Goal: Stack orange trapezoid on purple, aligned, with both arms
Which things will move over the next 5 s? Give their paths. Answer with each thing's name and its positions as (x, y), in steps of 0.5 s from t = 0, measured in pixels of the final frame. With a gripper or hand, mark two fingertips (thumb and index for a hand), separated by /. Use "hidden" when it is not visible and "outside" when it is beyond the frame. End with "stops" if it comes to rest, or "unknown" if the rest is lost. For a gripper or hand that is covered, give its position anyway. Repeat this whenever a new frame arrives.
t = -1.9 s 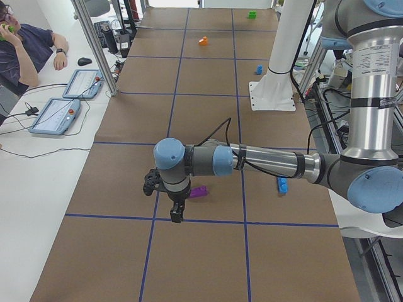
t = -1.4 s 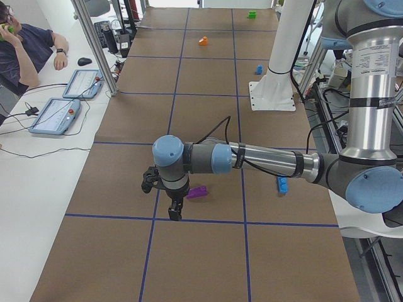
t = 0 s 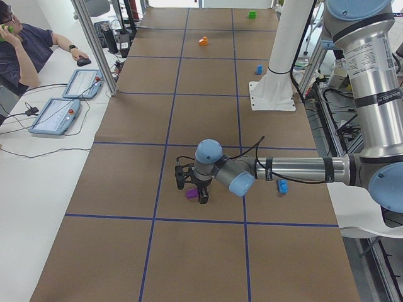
purple trapezoid block: (196, 193) (196, 193) (196, 193) (196, 190) (194, 182) (192, 165) (188, 131) (184, 97) (184, 87) (186, 90) (186, 90)
human hand on the right: (76, 60)/(82, 59) (76, 60)/(83, 59) (76, 60)/(83, 59) (77, 60)/(84, 59) (76, 60)/(83, 59) (68, 57)/(73, 54) (44, 46)/(44, 41) (20, 35)/(15, 27) (11, 31)/(4, 22) (11, 30)/(5, 22) (14, 31)/(9, 24)
robot's left gripper: (200, 200)/(197, 181) (203, 198)/(200, 180) (199, 195)/(197, 179) (199, 198)/(197, 182) (199, 192)/(198, 185) (185, 152)/(186, 146) (182, 110)/(185, 106) (183, 90)/(185, 87) (185, 88)/(187, 86) (186, 91)/(189, 88) (187, 93)/(189, 90)

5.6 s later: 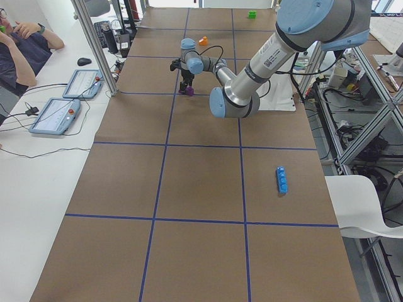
orange trapezoid block: (203, 42) hidden hidden hidden hidden (203, 42) (203, 42) (203, 42) (200, 42) (195, 43) (191, 43)
robot's left gripper: (184, 94)/(190, 87) (175, 88)/(181, 80) (169, 82)/(176, 73) (167, 92)/(175, 84) (166, 96)/(175, 88) (167, 97)/(175, 89) (167, 98)/(176, 89) (167, 98)/(176, 89) (167, 98)/(176, 89) (168, 100)/(177, 91) (165, 110)/(174, 101)
robot's right gripper: (196, 5)/(197, 1) (196, 9)/(197, 5) (200, 24)/(201, 20) (202, 35)/(202, 29) (204, 41)/(204, 36) (206, 44)/(206, 39) (205, 45)/(205, 40) (205, 46)/(205, 41) (205, 46)/(205, 43) (201, 43)/(201, 41) (192, 47)/(193, 45)

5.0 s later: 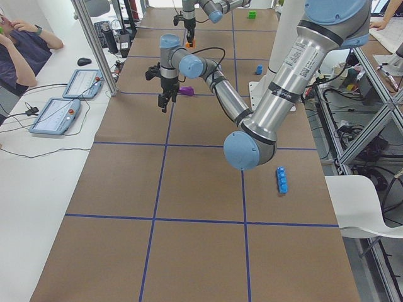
human hand on the right: (16, 29)/(12, 23) (17, 25)/(13, 20) (17, 21)/(13, 16) (17, 18)/(14, 13) (16, 18)/(13, 13) (16, 17)/(12, 12) (15, 15)/(11, 10) (15, 15)/(11, 10) (15, 23)/(11, 18) (15, 29)/(11, 24) (15, 29)/(10, 24)
robot's left gripper: (165, 112)/(174, 102) (161, 131)/(171, 120) (160, 139)/(171, 128) stops
robot's right gripper: (192, 48)/(193, 46) (192, 65)/(193, 62) (190, 78)/(192, 75) (188, 84)/(190, 81) (188, 87)/(191, 84) (189, 88)/(192, 85) (189, 88)/(192, 85) (190, 89)/(192, 86) stops

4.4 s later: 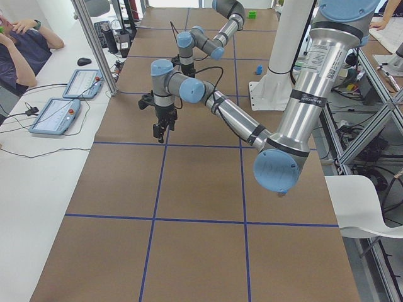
human hand on the right: (15, 29)/(11, 24) (15, 29)/(10, 24) (15, 29)/(10, 24) (15, 28)/(11, 23) (17, 26)/(12, 21) (21, 24)/(16, 19) (28, 21)/(23, 15) (31, 22)/(26, 15) (28, 26)/(23, 21) (25, 30)/(21, 24) (22, 30)/(17, 24)
robot's left gripper: (162, 142)/(172, 131) (162, 142)/(172, 131) (162, 142)/(172, 131) (160, 142)/(171, 131) (155, 151)/(167, 138) (156, 168)/(168, 152) (163, 180)/(173, 163) (177, 206)/(184, 185) (180, 228)/(188, 206) (178, 225)/(185, 203) (177, 220)/(183, 197)
robot's right gripper: (190, 91)/(192, 88) (190, 91)/(192, 88) (188, 91)/(192, 87) (178, 81)/(185, 75) (172, 50)/(178, 46) (180, 24)/(181, 19) (196, 15)/(195, 10) (197, 8)/(198, 3) (198, 6)/(199, 2) stops

